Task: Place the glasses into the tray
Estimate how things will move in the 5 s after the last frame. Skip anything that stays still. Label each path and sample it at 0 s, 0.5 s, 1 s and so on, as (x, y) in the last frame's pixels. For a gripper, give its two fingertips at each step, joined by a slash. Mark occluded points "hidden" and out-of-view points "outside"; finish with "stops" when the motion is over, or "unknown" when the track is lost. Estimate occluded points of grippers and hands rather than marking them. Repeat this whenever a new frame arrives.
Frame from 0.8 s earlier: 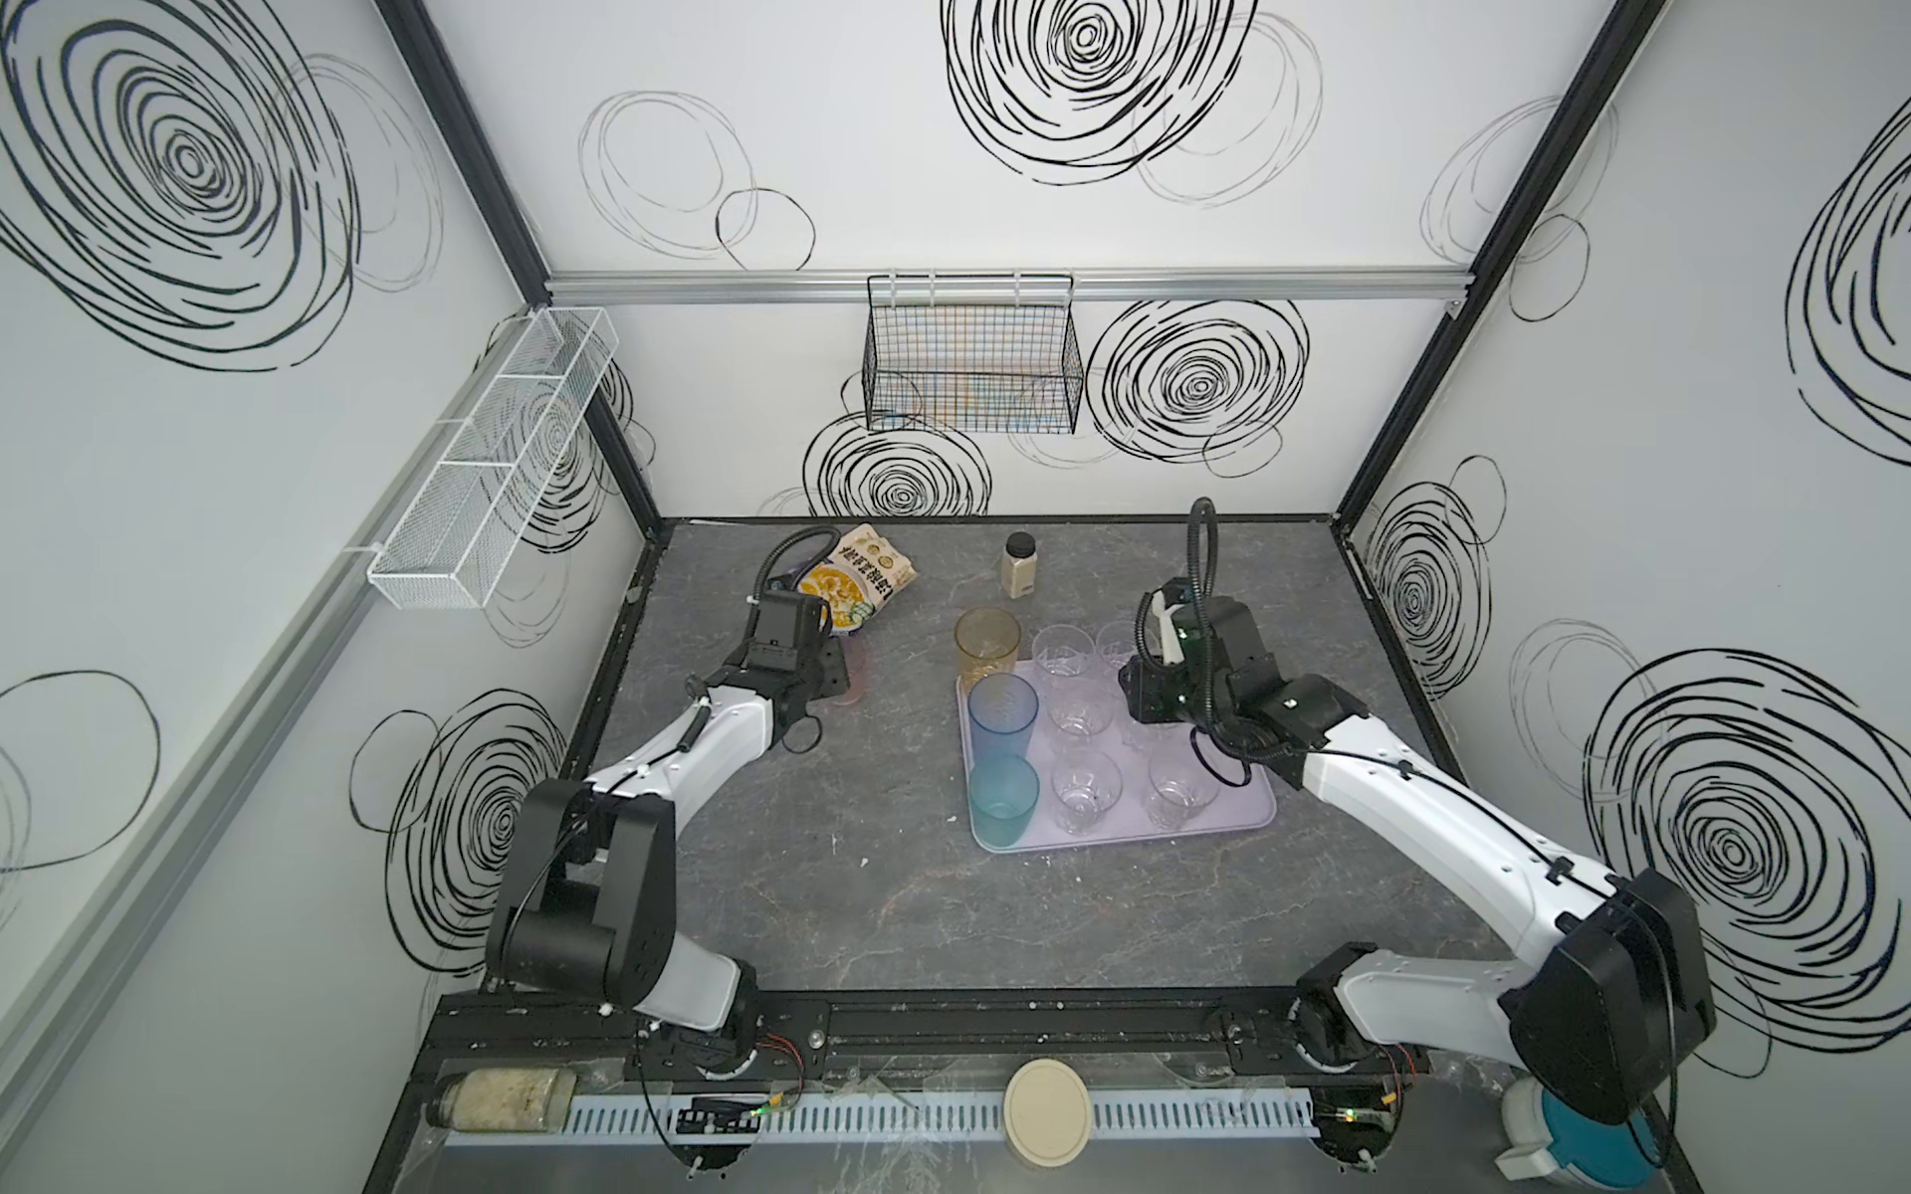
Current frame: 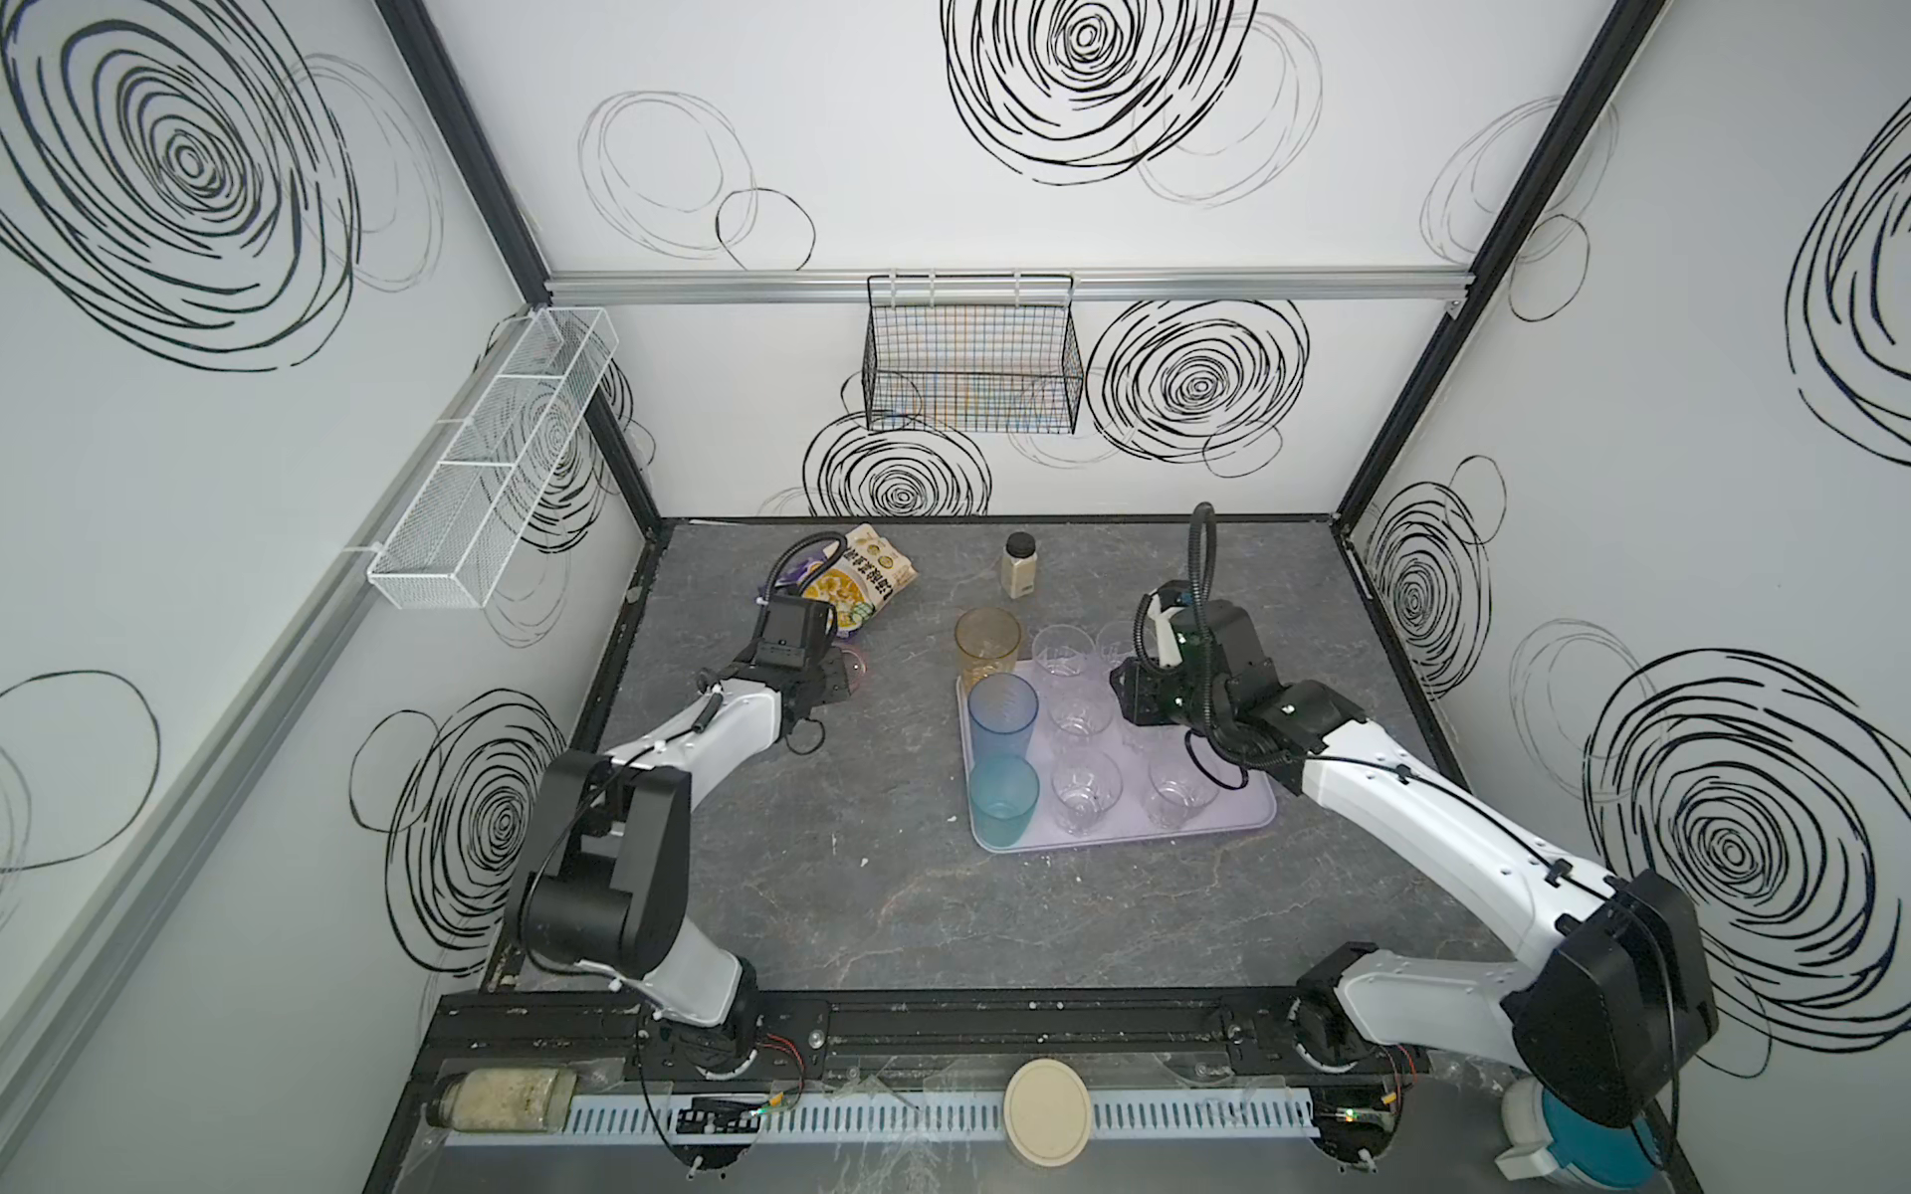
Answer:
pink translucent glass: (842, 675) (873, 703) (876, 741) (881, 763) (881, 766) (875, 769) (870, 770) (938, 656) (1218, 663) (1278, 743) (1249, 769)
robot's left gripper: (816, 675)/(819, 674) (839, 710)/(842, 709) (850, 763)/(853, 763) (852, 764)/(861, 763) (845, 760)/(865, 758) (791, 705)/(828, 698) (757, 703)/(796, 692) (740, 649)/(786, 641) (805, 687)/(856, 686) stops
robot's right gripper: (1105, 681)/(1135, 681) (1010, 700)/(1040, 694) (954, 726)/(985, 716) (897, 752)/(927, 739) (886, 772)/(917, 759) (884, 767)/(911, 755) (889, 761)/(893, 759) (919, 646)/(923, 645) (1267, 648)/(1271, 649) (1301, 755)/(1305, 757) (1258, 775)/(1262, 777)

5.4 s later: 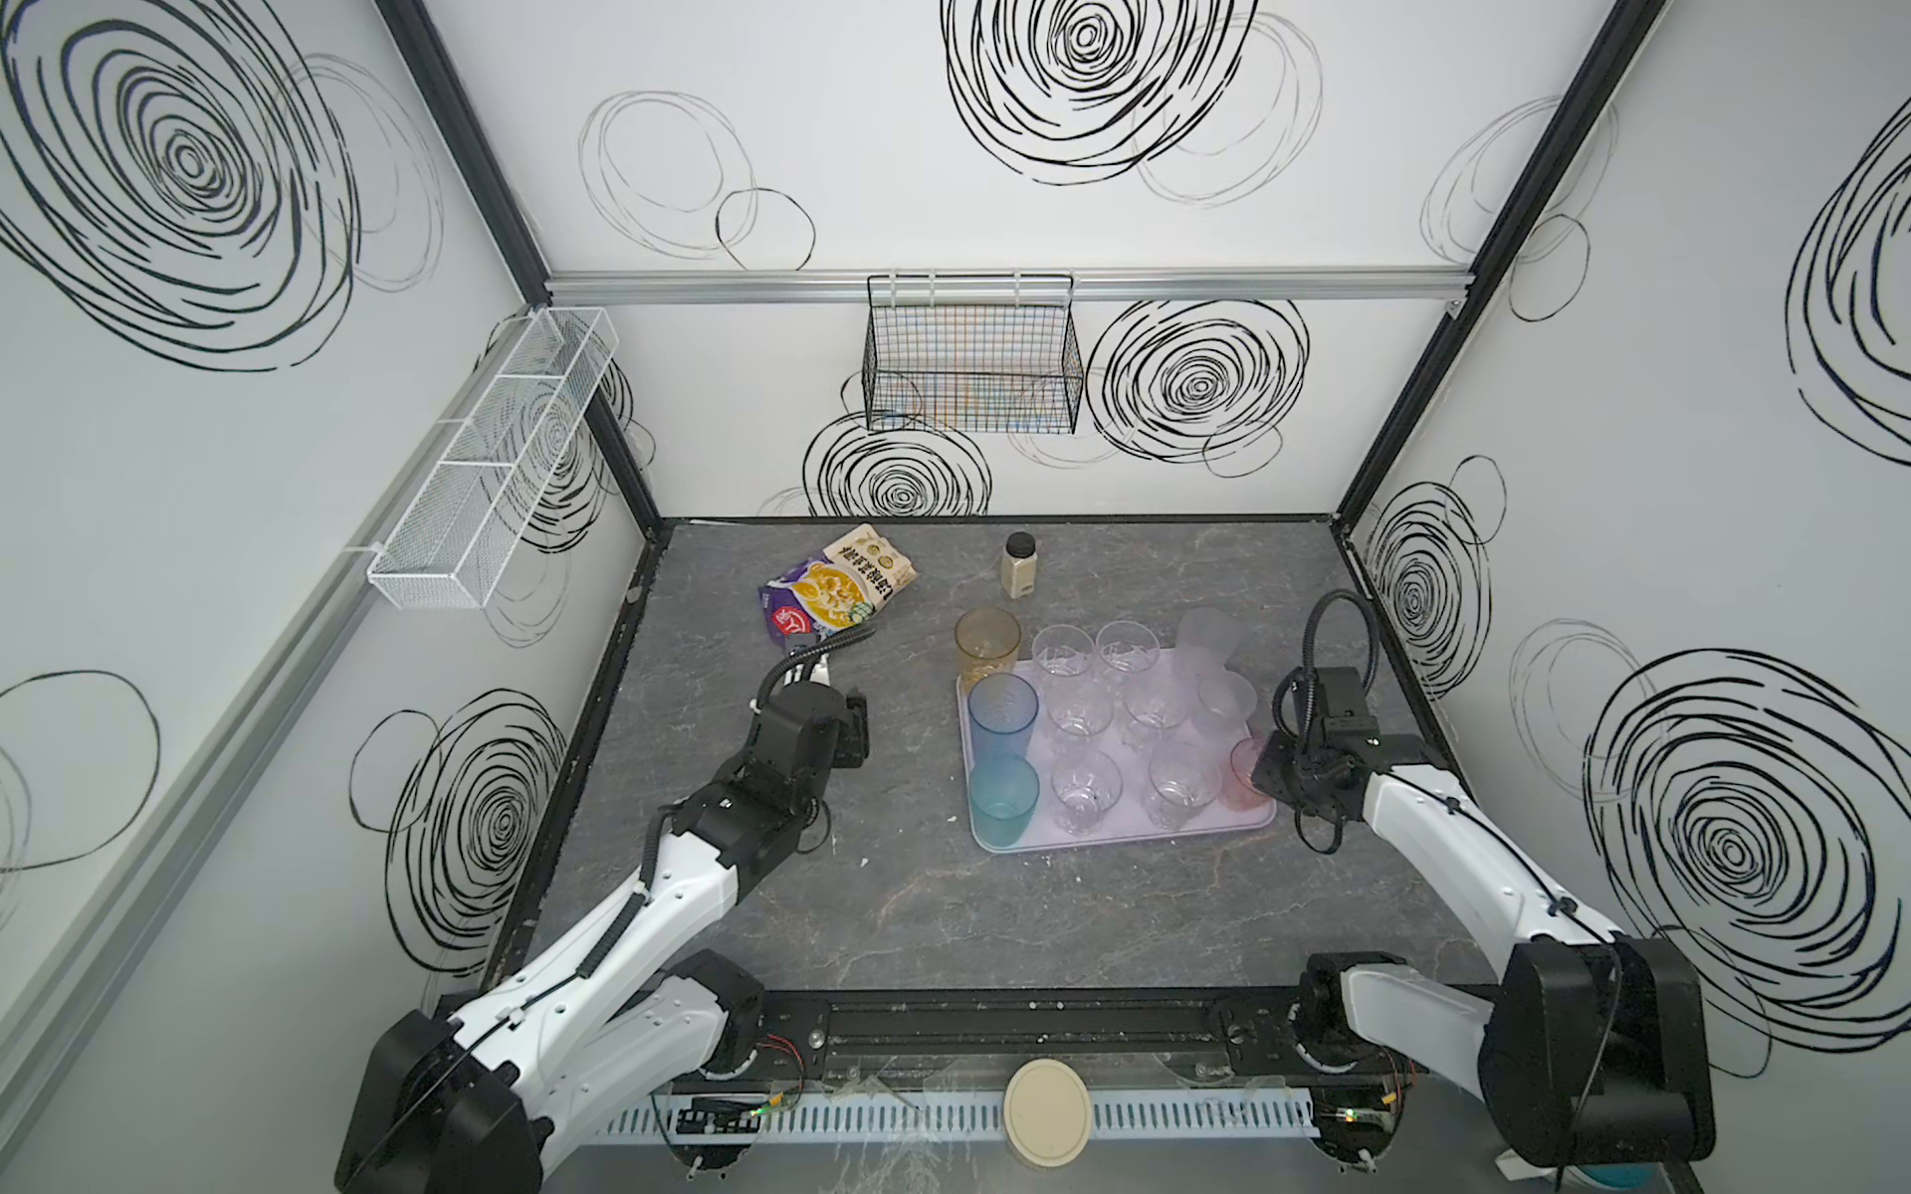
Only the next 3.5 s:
robot's left gripper: (801, 695)/(854, 693) (797, 693)/(849, 688) (752, 641)/(823, 626) (684, 685)/(757, 656) (717, 691)/(791, 675) (719, 689)/(791, 676) (725, 684)/(797, 674) (739, 681)/(811, 677)
robot's right gripper: (1270, 779)/(1277, 782) (1260, 711)/(1295, 727) (1324, 658)/(1366, 684) (1307, 682)/(1352, 705) (1291, 677)/(1339, 695) (1270, 691)/(1344, 712) stops

